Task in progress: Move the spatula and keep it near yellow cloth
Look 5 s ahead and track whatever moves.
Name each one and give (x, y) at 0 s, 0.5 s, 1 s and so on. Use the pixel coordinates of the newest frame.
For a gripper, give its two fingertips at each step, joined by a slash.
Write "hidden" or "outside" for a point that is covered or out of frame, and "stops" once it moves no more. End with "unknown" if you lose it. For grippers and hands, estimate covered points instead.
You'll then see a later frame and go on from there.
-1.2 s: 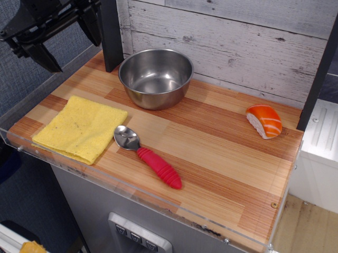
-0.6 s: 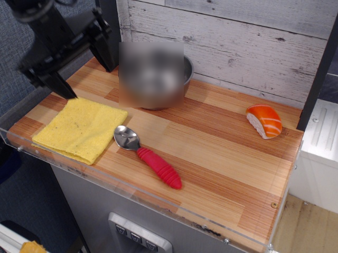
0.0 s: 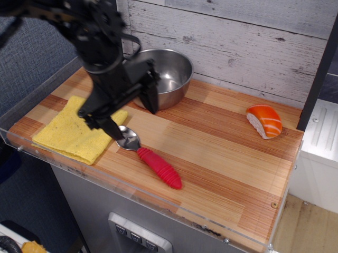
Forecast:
red-handled metal spoon: (148, 157) (148, 157) (148, 157) (146, 158) (149, 142) (164, 116) (191, 104) (214, 102) (218, 118) (217, 126) (215, 129)
black robot gripper: (120, 139)/(154, 113) (135, 160)/(167, 137) (140, 171)/(166, 153) (144, 173)/(162, 161) (148, 156)/(165, 145) (162, 130)/(180, 119) (188, 119)/(206, 109) (211, 116)/(230, 109) (215, 131)/(234, 125) (213, 136)/(234, 130) (206, 138)/(233, 130)

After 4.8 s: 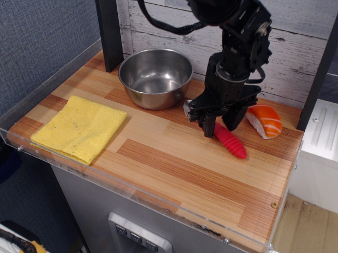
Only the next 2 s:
black robot gripper: (209, 137)/(232, 130) (201, 139)/(234, 130) (203, 121)/(239, 109) (195, 100)/(235, 85) (191, 87)/(232, 70)

